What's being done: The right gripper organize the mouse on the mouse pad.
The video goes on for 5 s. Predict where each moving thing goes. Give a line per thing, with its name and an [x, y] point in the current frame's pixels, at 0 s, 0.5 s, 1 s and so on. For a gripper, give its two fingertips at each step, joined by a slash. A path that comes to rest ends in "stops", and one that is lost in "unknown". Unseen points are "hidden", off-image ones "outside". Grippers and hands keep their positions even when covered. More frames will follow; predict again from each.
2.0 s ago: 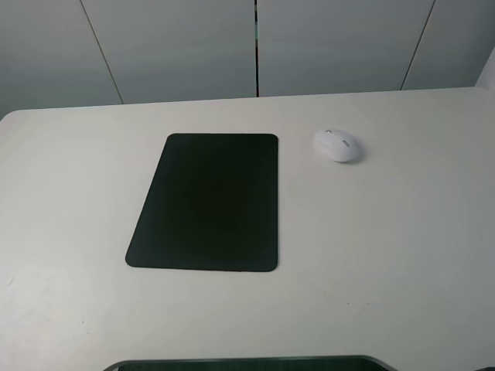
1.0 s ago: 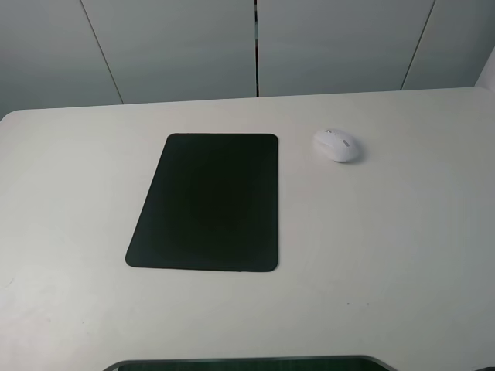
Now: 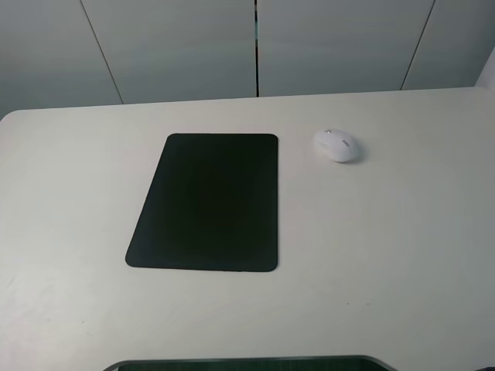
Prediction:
right gripper: outside outside outside [443, 63]/[493, 46] [392, 74]/[461, 56] [373, 106]/[427, 83] [350, 123]/[396, 102] [336, 140]/[377, 118] [324, 145]/[363, 123] [322, 147]/[359, 125] [321, 155]/[357, 133]

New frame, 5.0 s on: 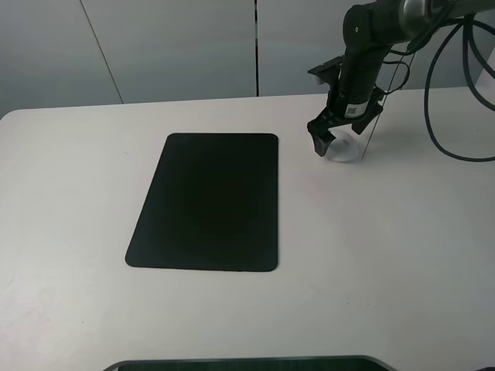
white computer mouse: [336, 145] [336, 145] [339, 143] [339, 143] [339, 142] [341, 128] [346, 111] [312, 113] [264, 126] [238, 148] [224, 170]
right gripper: [321, 156]/[357, 134] [323, 158]/[359, 135] [330, 153]/[354, 137] [330, 152]/[353, 137] [330, 152]/[353, 136] [332, 138]/[356, 122] [337, 122]/[361, 106] [301, 124]/[327, 107] [249, 135]/[282, 122] [221, 155]/[256, 147] [206, 177]/[241, 171]

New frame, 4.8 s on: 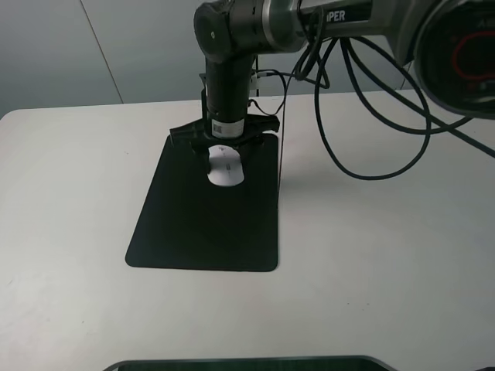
white computer mouse: [225, 165] [223, 178] [230, 171] [230, 171] [228, 172] stops
right gripper: [207, 171]/[242, 165] [207, 184]/[242, 178] [214, 178]/[247, 171] [214, 178]/[248, 171] [205, 181]/[249, 171] [195, 184]/[251, 172] [194, 180]/[250, 165] [185, 148]/[243, 134] [213, 88]/[269, 54] [265, 54]/[329, 14] outside

